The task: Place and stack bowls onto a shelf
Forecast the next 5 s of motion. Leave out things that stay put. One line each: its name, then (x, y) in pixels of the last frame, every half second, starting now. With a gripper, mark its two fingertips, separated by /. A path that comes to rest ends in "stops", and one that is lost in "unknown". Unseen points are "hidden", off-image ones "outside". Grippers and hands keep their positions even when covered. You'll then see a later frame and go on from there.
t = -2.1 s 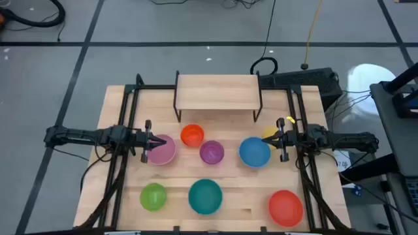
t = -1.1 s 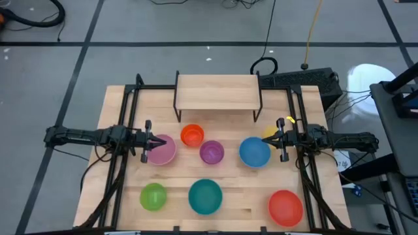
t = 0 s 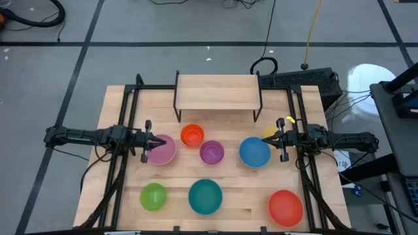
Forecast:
robot's left gripper: (167, 142)/(166, 144) (167, 142)/(166, 144) (167, 142)/(166, 144) (167, 142)/(166, 144) (166, 142)/(166, 143) (166, 141)/(166, 143) (162, 132)/(162, 133) (159, 119)/(159, 120) (179, 129)/(179, 130) (192, 144)/(192, 146) (197, 147)/(197, 148)
robot's right gripper: (262, 142)/(262, 142) (262, 142)/(262, 142) (263, 140)/(263, 140) (265, 134)/(265, 134) (271, 125)/(271, 125) (275, 113)/(275, 113) (268, 116)/(268, 116) (258, 119)/(258, 119) (247, 133)/(247, 133) (253, 157)/(253, 157) (254, 167)/(255, 161)

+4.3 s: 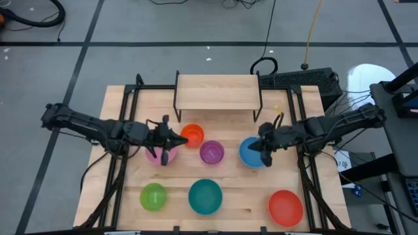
blue bowl: (255, 152) (255, 152) (255, 152) (254, 152) (252, 153) (246, 155) (234, 162) (224, 168) (223, 171) (221, 170) (221, 158)
robot's left gripper: (189, 140)/(189, 141) (196, 147)/(196, 148) (197, 148)/(197, 149) (197, 148)/(197, 149) (198, 147)/(198, 148) (199, 146)/(199, 150) (206, 149)/(204, 160) (216, 169)/(211, 178) (214, 175)/(207, 183) (210, 179)/(210, 179) (213, 174)/(213, 174)
robot's right gripper: (249, 149)/(249, 149) (252, 165)/(253, 161) (255, 170)/(255, 162) (257, 169)/(257, 162) (257, 167)/(257, 167) (248, 170)/(248, 170) (240, 169)/(240, 169) (237, 183)/(237, 183) (236, 184)/(236, 184) (234, 184)/(233, 182) (225, 183)/(220, 174)

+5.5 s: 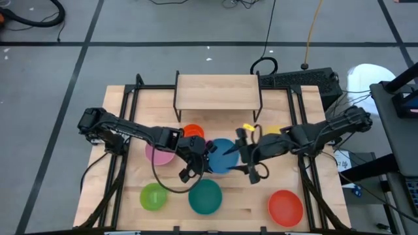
blue bowl: (221, 156) (217, 130) (207, 104) (197, 87) (195, 86) stops
robot's left gripper: (212, 171)/(212, 171) (210, 150)/(210, 150) (207, 119)/(207, 119) (198, 95)/(198, 96) (201, 91)/(201, 91) (198, 93)/(198, 94) (200, 98)/(200, 98) (200, 96)/(202, 100) (200, 92)/(204, 100) (198, 96)/(201, 105) (199, 123)/(200, 133)
robot's right gripper: (228, 168)/(225, 155) (238, 164)/(237, 153) (238, 167)/(237, 157) (234, 173)/(234, 162) (232, 175)/(231, 164) (231, 175)/(231, 164) (231, 174)/(231, 164) (231, 174)/(231, 164) (231, 174)/(231, 164) (231, 174)/(231, 164) (238, 170)/(239, 160)

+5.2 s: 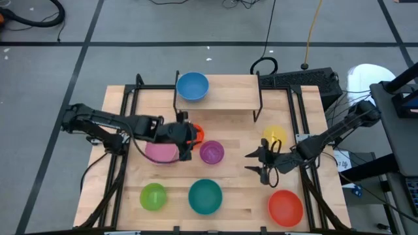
yellow bowl: (275, 136) (275, 136) (275, 136) (275, 136) (272, 137) (264, 135) (258, 126) (251, 117) (248, 102) hidden hidden
robot's left gripper: (200, 132)/(201, 141) (201, 151)/(201, 160) (201, 159)/(200, 168) stops
robot's right gripper: (245, 166)/(245, 157) (266, 154)/(268, 145) (270, 149)/(272, 142) (270, 147)/(271, 143) (266, 148)/(267, 148) (256, 149)/(256, 149) (247, 148)/(247, 148) (241, 133)/(241, 133) (239, 110)/(239, 110) (239, 94)/(239, 94) (235, 94)/(235, 94)

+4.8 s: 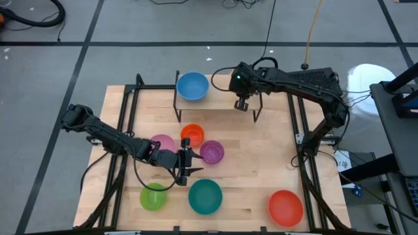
robot's left gripper: (204, 158)/(203, 168) (204, 158)/(203, 168) (204, 159)/(203, 168) (204, 159)/(203, 168) (203, 159)/(203, 168) (201, 159)/(201, 168) (189, 157)/(189, 166) (173, 154)/(173, 163) (164, 157)/(165, 166) (161, 159)/(161, 165) (162, 161)/(161, 161)
robot's right gripper: (236, 92)/(236, 92) (235, 95)/(235, 95) (236, 96)/(236, 96) (236, 97)/(236, 95) (230, 99)/(232, 93) (227, 120)/(228, 113) (225, 148)/(225, 142) (231, 160)/(230, 154) (233, 165)/(232, 159) (231, 169)/(231, 162) (230, 168)/(230, 161)

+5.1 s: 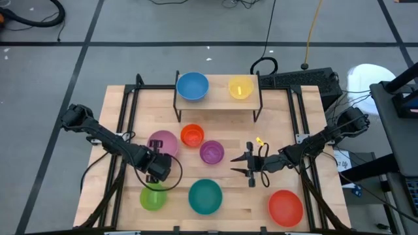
pink bowl: (163, 146) (168, 146) (184, 132) (189, 100) (193, 76) (194, 72) (193, 79) (194, 82) stops
robot's left gripper: (162, 160)/(162, 161) (165, 161)/(165, 162) (177, 148)/(176, 148) (184, 115)/(183, 116) (187, 90)/(187, 91) (188, 87)/(188, 89) (188, 89)/(187, 91) (190, 92)/(189, 94) (194, 89)/(193, 97) (195, 93)/(195, 93) (196, 96)/(196, 97)

